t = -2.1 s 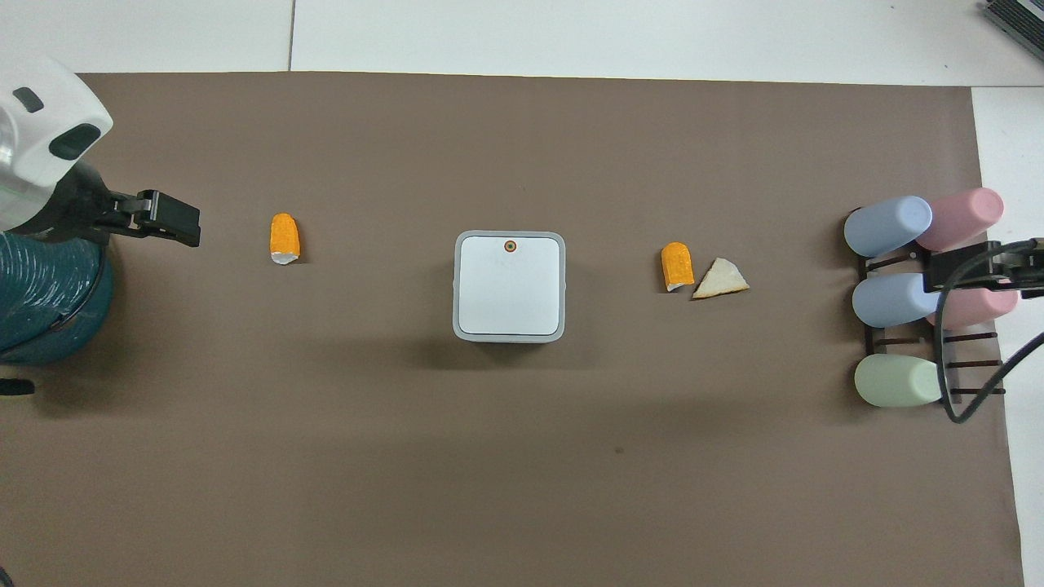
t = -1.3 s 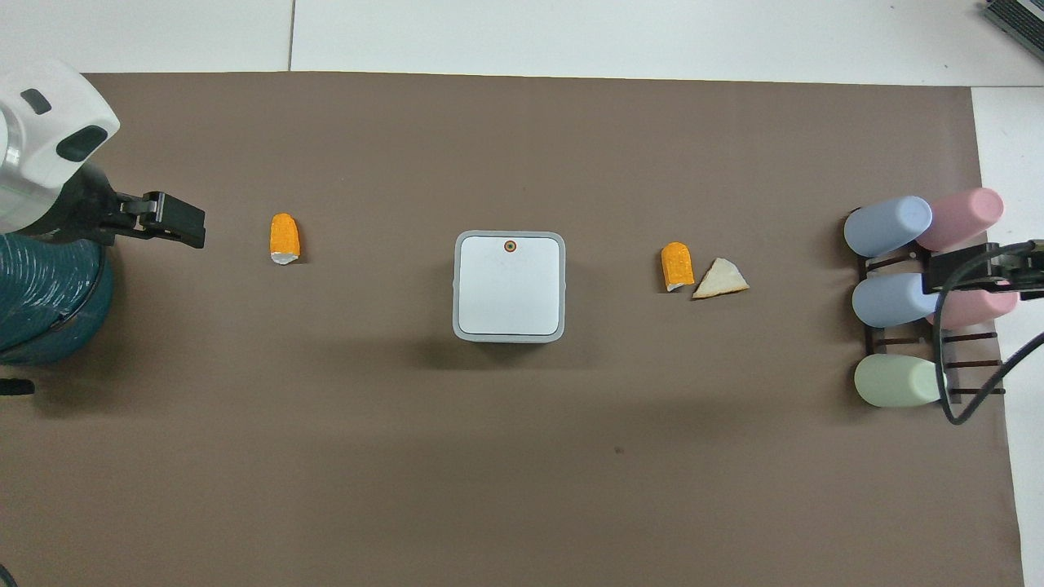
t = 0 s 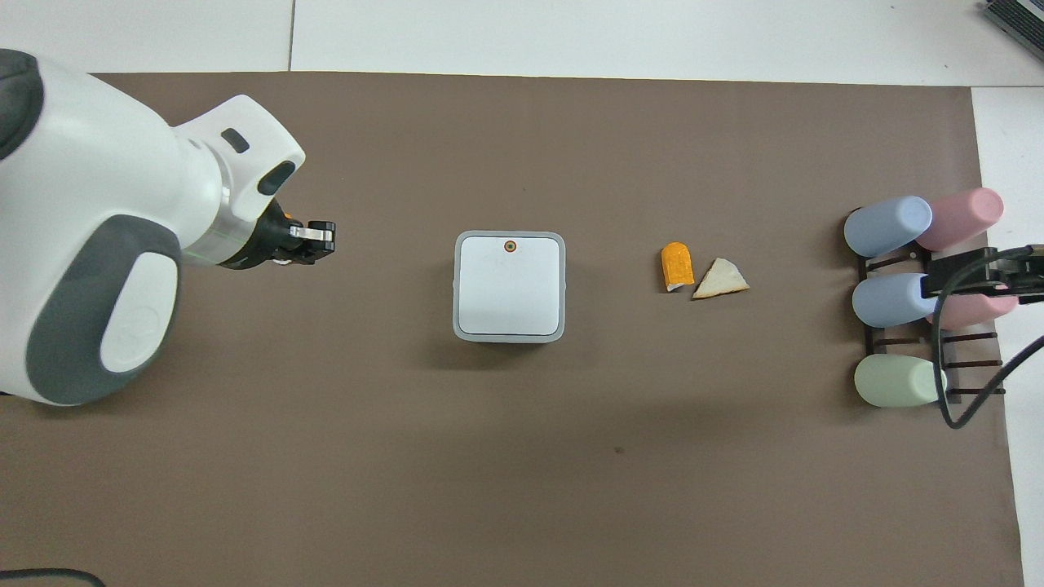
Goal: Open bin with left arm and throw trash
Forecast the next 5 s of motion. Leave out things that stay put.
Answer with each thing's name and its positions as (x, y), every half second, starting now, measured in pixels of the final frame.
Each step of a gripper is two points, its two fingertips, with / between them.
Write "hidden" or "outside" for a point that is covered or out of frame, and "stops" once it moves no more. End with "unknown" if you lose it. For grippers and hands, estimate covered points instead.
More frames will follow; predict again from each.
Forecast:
white bin lid: (509, 285) (509, 285) (509, 285) (509, 285) (509, 285) (509, 285) (509, 300) (509, 321) stops
orange bread piece: (677, 266) (677, 266) (677, 266) (676, 266) (667, 266) (679, 249) (661, 236) (619, 229) (568, 235) (525, 260) (528, 290)
robot's left gripper: (306, 251)/(305, 251) (429, 249)/(428, 249) (465, 250)/(465, 250) (507, 257)/(506, 257) (511, 254)/(510, 254) (503, 251)/(502, 251) (416, 219)/(415, 219) (327, 215)/(322, 215) (314, 219)/(264, 222) (307, 228)/(260, 230) (308, 241)/(274, 242)
robot's right gripper: (1020, 292)/(929, 287) (904, 258)/(826, 259) (750, 232)/(688, 238) (709, 257)/(654, 265) (680, 270)/(654, 275) (691, 252)/(667, 256) (688, 244)/(661, 242) (599, 243)/(573, 236) (538, 266)/(512, 259) (544, 270)/(498, 258) (578, 239)/(517, 222)

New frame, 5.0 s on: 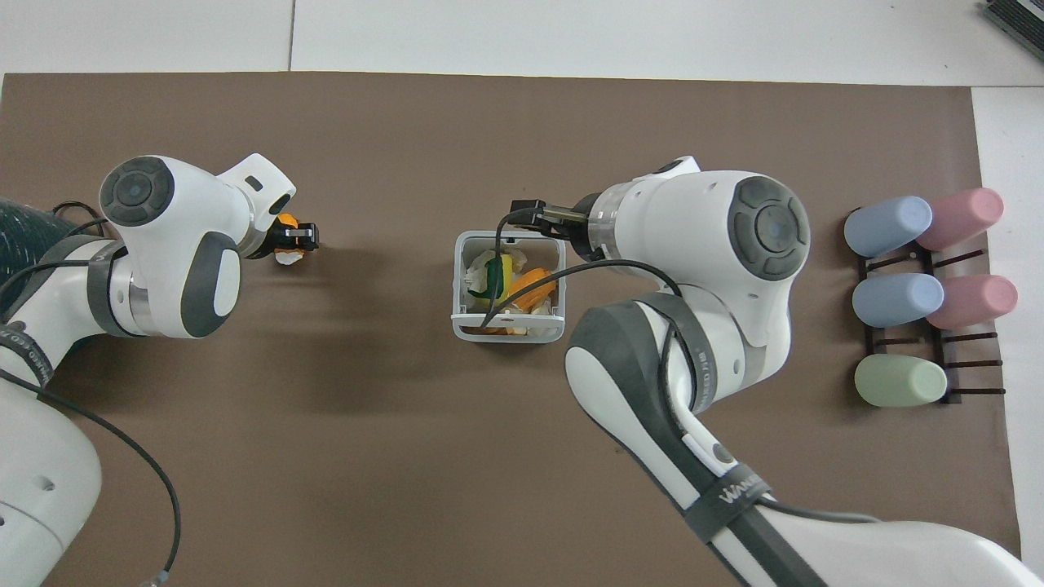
orange bread piece: (287, 238) (292, 234) (295, 227) (374, 221) (439, 246) (479, 274) stops
white toast wedge: hidden (719, 280) (719, 280) (719, 280) (720, 279) (722, 276) (741, 262) (721, 233) (627, 213) (532, 230) (506, 252)
robot's left gripper: (308, 241)/(274, 242) (305, 237)/(282, 238) (342, 214)/(318, 214) (441, 230)/(415, 233) (503, 261)/(478, 264) (519, 267)/(479, 272) (488, 258)/(444, 265) (300, 225)/(253, 230) (176, 228)/(124, 226) (120, 237)/(63, 236) (120, 230)/(62, 227)
robot's right gripper: (578, 239)/(517, 222) (744, 215)/(679, 212) (780, 281)/(728, 254) (750, 312)/(705, 279) (736, 311)/(700, 285) (720, 300)/(709, 293) (733, 288)/(725, 284) (743, 254)/(733, 253) (635, 226)/(625, 227) (526, 258)/(516, 259) (517, 271)/(507, 272)

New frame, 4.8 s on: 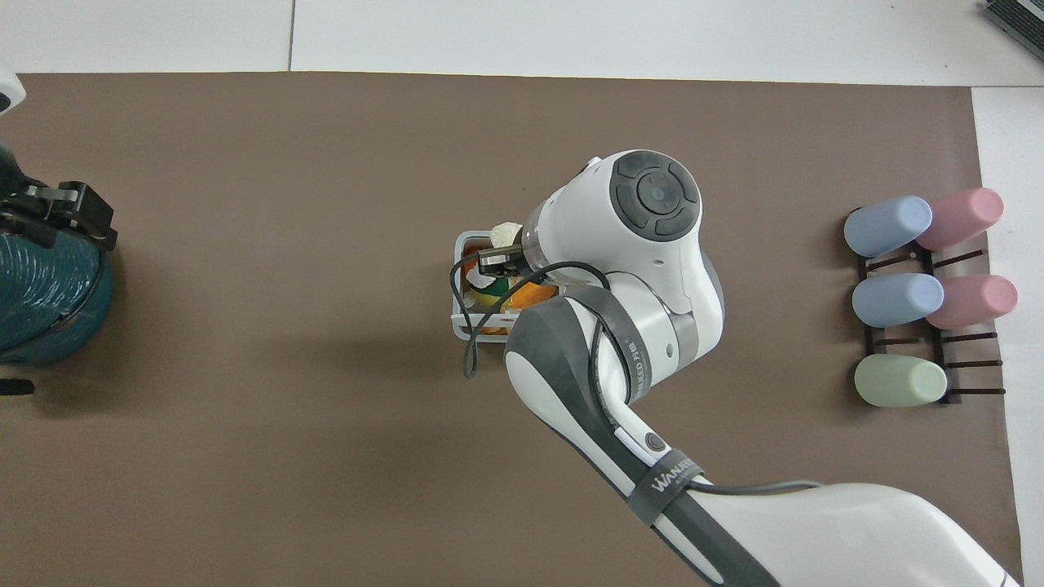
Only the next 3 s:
robot's left gripper: (107, 239)/(48, 237) (143, 222)/(88, 217) (145, 223)/(67, 214) (142, 219)/(57, 210) (136, 214)/(50, 205) stops
robot's right gripper: (517, 269)/(507, 270) (536, 271)/(491, 273) (552, 262)/(487, 264) (697, 186)/(627, 182) (808, 192)/(731, 181) (957, 225)/(867, 219) (1029, 265)/(934, 259)

